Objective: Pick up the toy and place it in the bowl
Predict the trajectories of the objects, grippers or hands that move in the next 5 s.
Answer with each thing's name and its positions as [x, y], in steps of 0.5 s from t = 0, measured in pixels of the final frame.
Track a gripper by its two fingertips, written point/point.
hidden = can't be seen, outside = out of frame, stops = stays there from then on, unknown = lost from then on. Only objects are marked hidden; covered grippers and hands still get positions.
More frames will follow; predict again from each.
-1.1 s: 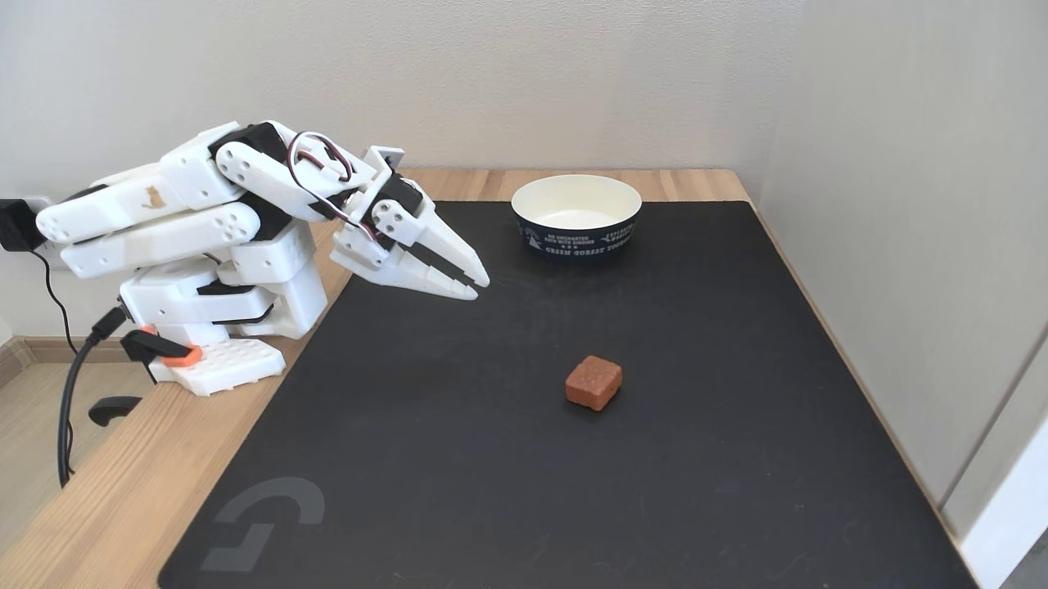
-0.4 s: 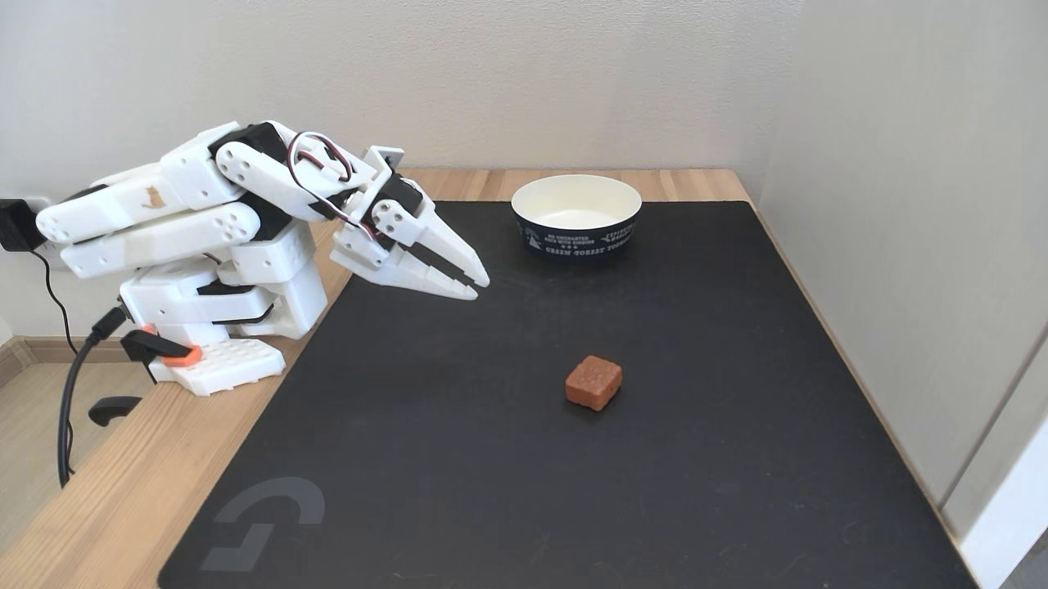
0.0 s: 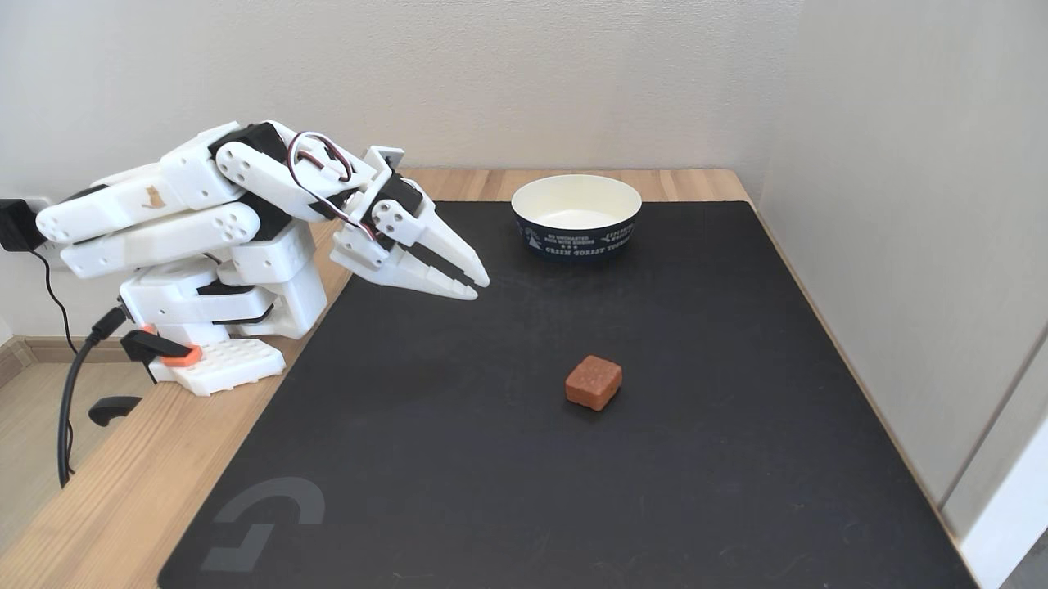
brown toy block: [593, 383] [593, 383] [593, 383] [593, 383] [593, 383] [593, 383] [593, 383] [593, 383] [593, 383] [581, 376] [674, 246]
gripper: [479, 293]/[479, 292] [479, 293]/[479, 292] [479, 293]/[479, 292] [478, 294]/[479, 294] [478, 294]/[479, 293] [478, 293]/[523, 233] [454, 239]/[493, 189] [513, 289]/[589, 298] [552, 381]/[628, 421] [561, 380]/[568, 384] [671, 263]/[679, 262]

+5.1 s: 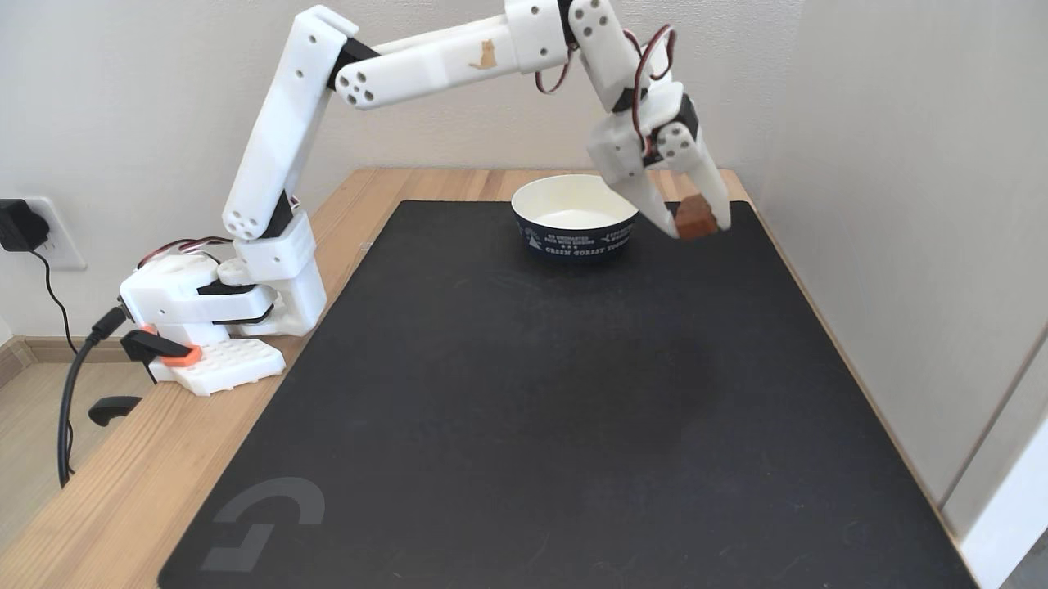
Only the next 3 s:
brown toy block: [696, 216] [599, 87] [592, 170] [608, 219] stops
gripper: [687, 234]/[695, 232] [597, 97]/[603, 92] [567, 196]/[572, 192] [557, 206]/[583, 189] [597, 159]/[598, 158] [516, 256]/[516, 255] [475, 301]/[476, 300]

